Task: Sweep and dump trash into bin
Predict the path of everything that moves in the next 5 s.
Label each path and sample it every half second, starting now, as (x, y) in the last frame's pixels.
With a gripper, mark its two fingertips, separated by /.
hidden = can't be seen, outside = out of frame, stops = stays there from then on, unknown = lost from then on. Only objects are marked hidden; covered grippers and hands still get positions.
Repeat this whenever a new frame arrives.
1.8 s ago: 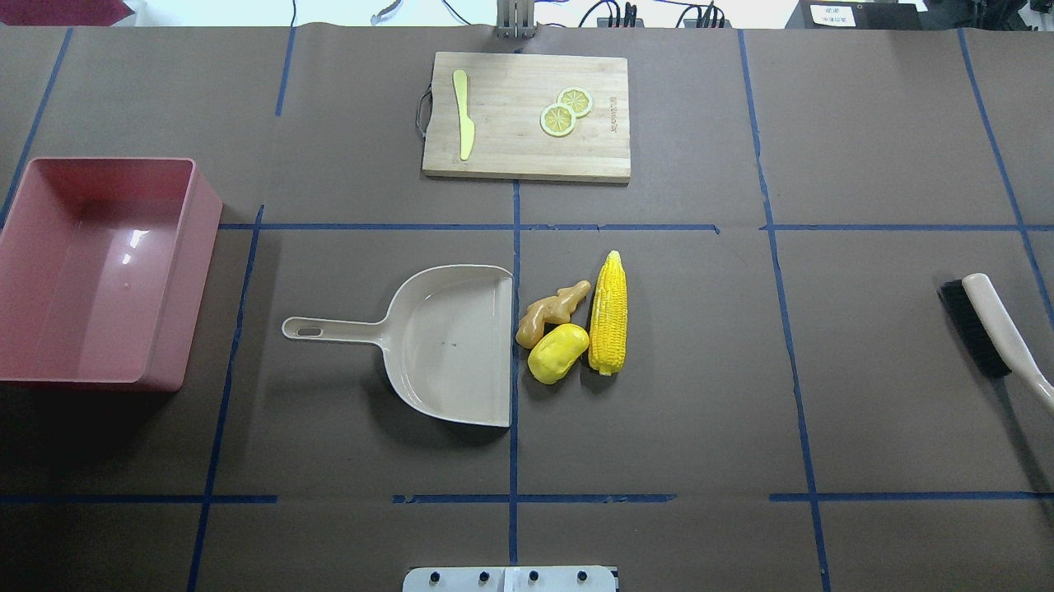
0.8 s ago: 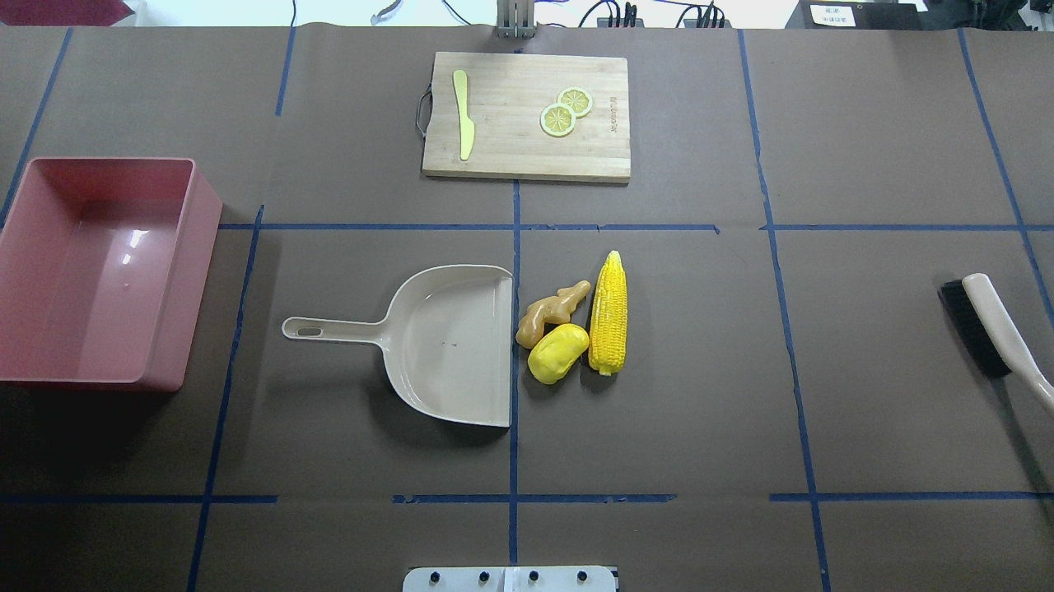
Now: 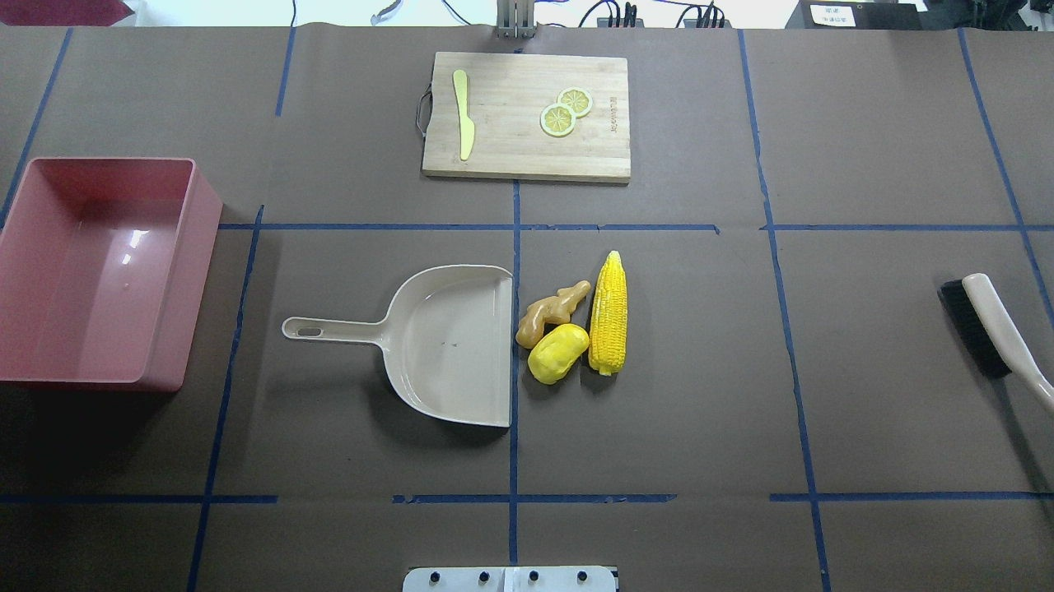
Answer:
robot's left gripper: outside outside outside outside outside outside outside (140, 130)/(161, 191) (274, 211)/(279, 277) (342, 293)/(337, 360) (360, 307)/(351, 371)
robot's right gripper: outside outside outside (1014, 377)/outside (1006, 396)/(1045, 390) (1015, 398)/(1031, 395) (1001, 394)/(1017, 391) stops

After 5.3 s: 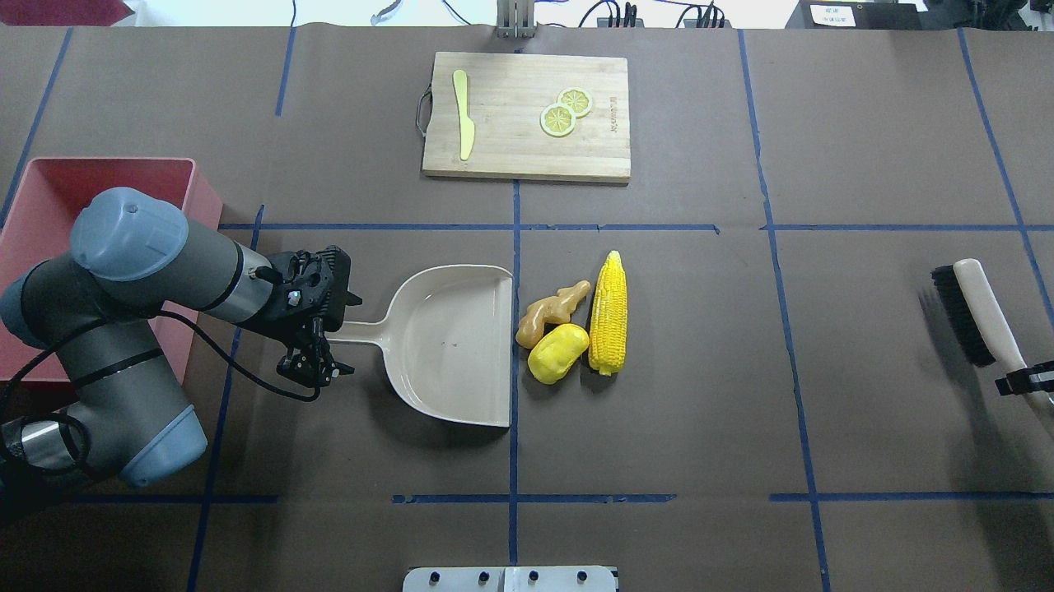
white brush with black bristles: (991, 332) (991, 332) (991, 332) (991, 332) (991, 332) (991, 332) (991, 332) (987, 331) (950, 333) (895, 338) (811, 350)
robot's left gripper: (360, 308)/(352, 371) (356, 312)/(350, 372) (358, 323)/(352, 376) (366, 330)/(361, 375) (379, 337)/(375, 380) (381, 343)/(380, 365) (366, 324)/(365, 346) (371, 325)/(369, 347) (381, 315)/(379, 338) stops
robot's right gripper: (998, 388)/(1013, 385) (998, 388)/(1014, 385) (999, 388)/(1014, 386) (999, 389)/(1015, 386) (1000, 389)/(1015, 386) (1000, 389)/(1016, 386) (999, 389)/(1014, 386) (991, 385)/(1007, 383) (962, 386)/(978, 386) (892, 391)/(908, 392) (806, 400)/(822, 403)

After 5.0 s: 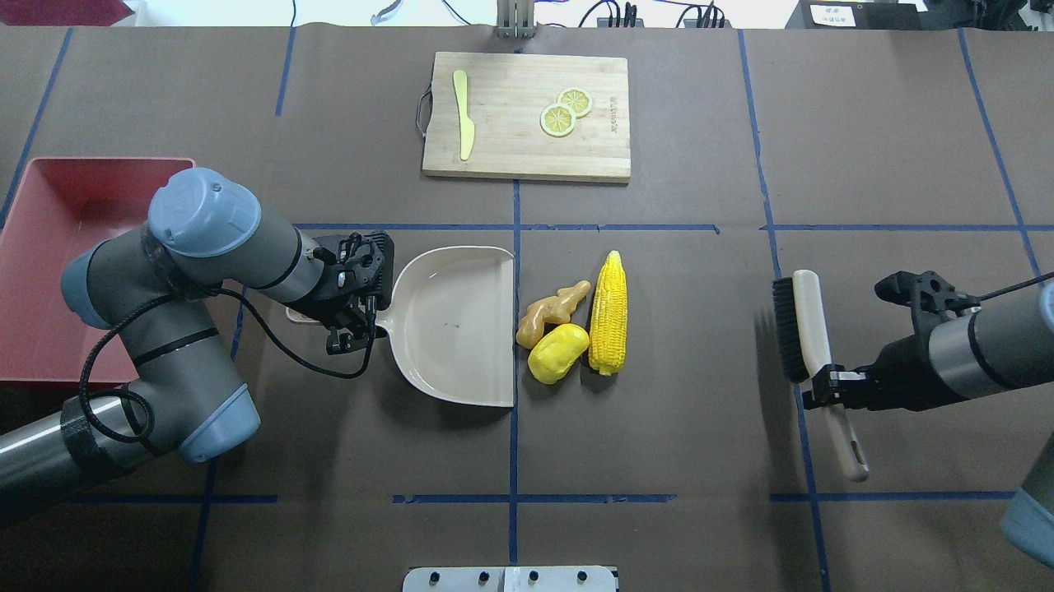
white brush with black bristles: (812, 350) (735, 343) (674, 356) (632, 359) (612, 358) (590, 355) (567, 355) (544, 359) (522, 359) (509, 361) (496, 364)
yellow corn cob: (608, 316) (608, 316) (604, 315) (593, 312) (576, 307) (554, 305) (533, 306) (512, 304) (494, 301) (480, 299) (466, 297)
tan ginger root: (550, 312) (550, 312) (549, 311) (543, 308) (534, 299) (523, 286) (508, 283) (490, 276) (472, 274) (463, 270) (453, 267)
yellow potato: (558, 354) (558, 354) (556, 354) (549, 354) (540, 354) (518, 356) (489, 360) (473, 373) (469, 376) (458, 374) (447, 373)
robot's right gripper: (807, 400)/(822, 403) (722, 391)/(739, 394) (659, 405)/(676, 408) (616, 401)/(633, 403) (596, 398)/(613, 400) (573, 395)/(590, 397) (548, 396)/(565, 397) (520, 398)/(538, 399) (505, 400)/(523, 401) (484, 400)/(502, 400) (475, 405)/(493, 405)

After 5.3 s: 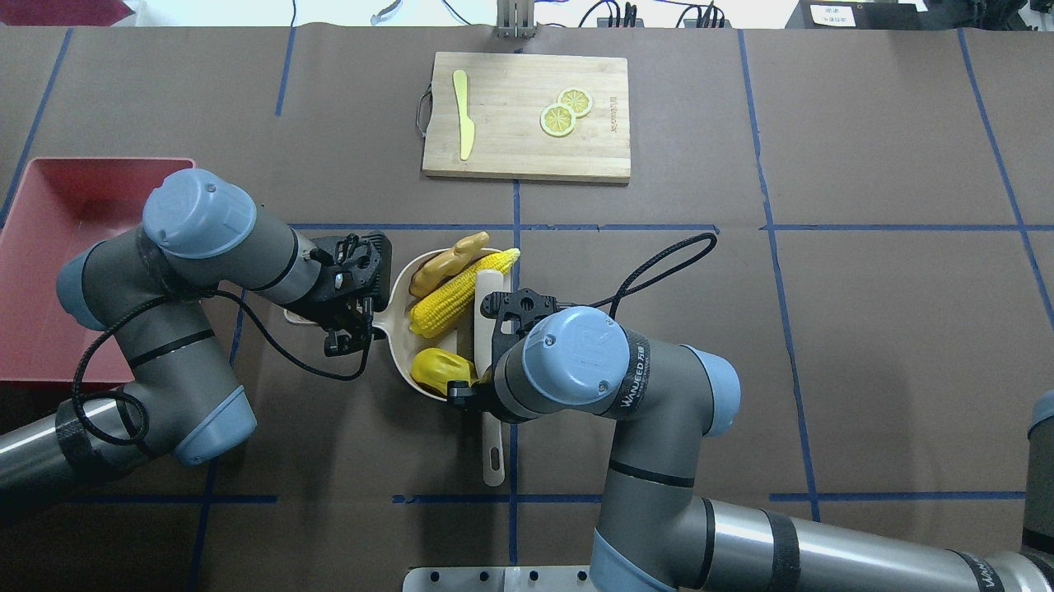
beige dustpan: (433, 326) (433, 326) (433, 326) (433, 321) (442, 305) (430, 275) (368, 232) (277, 181) (180, 152) (90, 143) (30, 140)
white brush with black bristles: (489, 365) (497, 367) (512, 371) (547, 361) (586, 346) (616, 327) (627, 319) stops
yellow corn cob: (458, 296) (458, 297) (459, 296) (463, 290) (474, 278) (463, 249) (402, 205) (312, 151) (212, 122) (119, 116) (48, 116)
tan ginger root: (448, 265) (448, 266) (448, 266) (450, 261) (455, 252) (439, 226) (377, 184) (285, 133) (184, 106) (86, 104) (28, 103)
yellow potato: (441, 372) (441, 370) (444, 370) (448, 367) (458, 356) (448, 330) (388, 287) (301, 233) (208, 200) (121, 191) (44, 192)
robot's left gripper: (385, 317)/(383, 338) (384, 317)/(382, 339) (383, 318)/(381, 339) (384, 315)/(382, 337) (390, 304)/(390, 327) (372, 280)/(374, 303) (307, 245)/(308, 268) (215, 195)/(218, 218) (110, 173)/(115, 195) (14, 176)/(22, 196) outside
robot's right gripper: (474, 406)/(492, 406) (480, 409)/(498, 409) (496, 414)/(515, 414) (532, 408)/(551, 407) (581, 395)/(600, 393) (609, 370)/(628, 369) (617, 361)/(636, 360) stops

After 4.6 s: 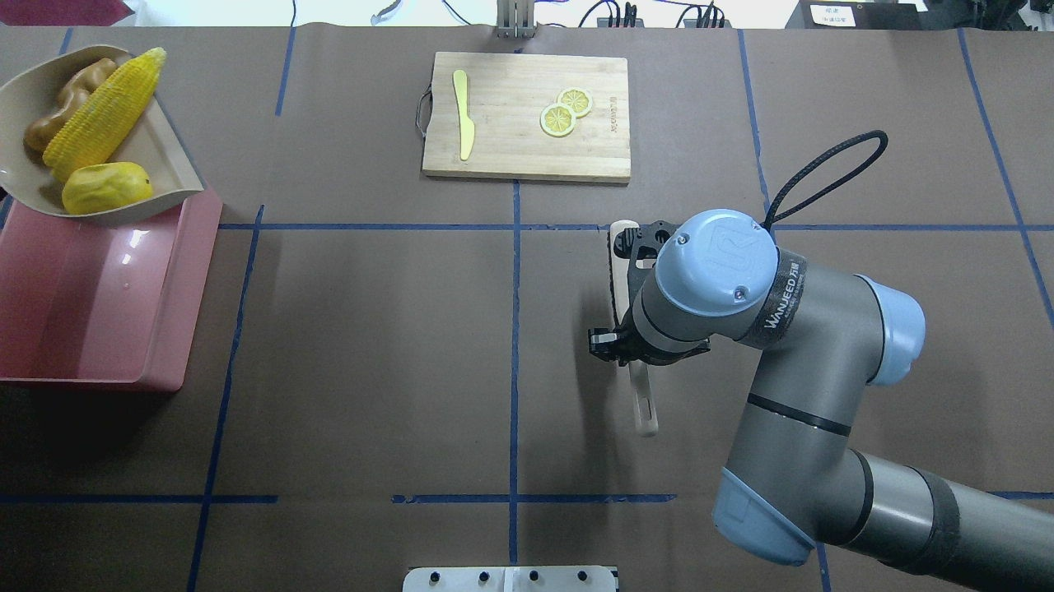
beige dustpan: (76, 141) (21, 140) (0, 142) (0, 155) (0, 187) (0, 206) (0, 205) (0, 201) (0, 196) (0, 185) (0, 178)
yellow corn cob: (104, 115) (37, 116) (11, 119) (17, 134) (32, 205) (95, 242) (155, 235) (165, 235) (176, 235) stops
tan ginger root: (71, 104) (20, 102) (0, 102) (0, 111) (4, 147) (11, 183) (39, 207) (92, 228) (146, 249) stops
yellow potato: (107, 189) (32, 193) (1, 198) (0, 213) (0, 245) (0, 266) (0, 270) hidden hidden hidden (81, 253)
robot's left gripper: outside/(6, 197) outside outside outside outside outside outside outside outside outside outside

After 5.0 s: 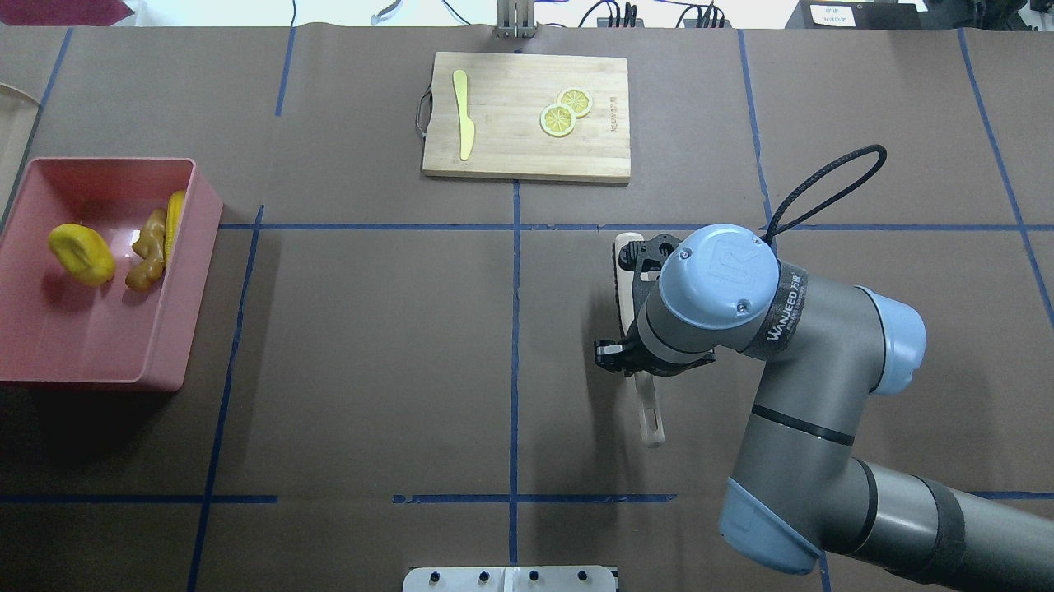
beige dustpan: (0, 178) (0, 167) (29, 135) (108, 125) (249, 198) (336, 286) (392, 333) (417, 345) (425, 348) stops
yellow potato: (81, 253) (93, 218) (117, 213) (132, 220) hidden hidden (128, 214) stops
robot's left gripper: outside outside outside (33, 130)/(34, 154) (189, 200)/(188, 222) (284, 287)/(281, 309) (342, 331)/(337, 353) (374, 334)/(370, 355) (380, 327)/(374, 363) (368, 286)/(364, 342) (269, 198)/(279, 258)

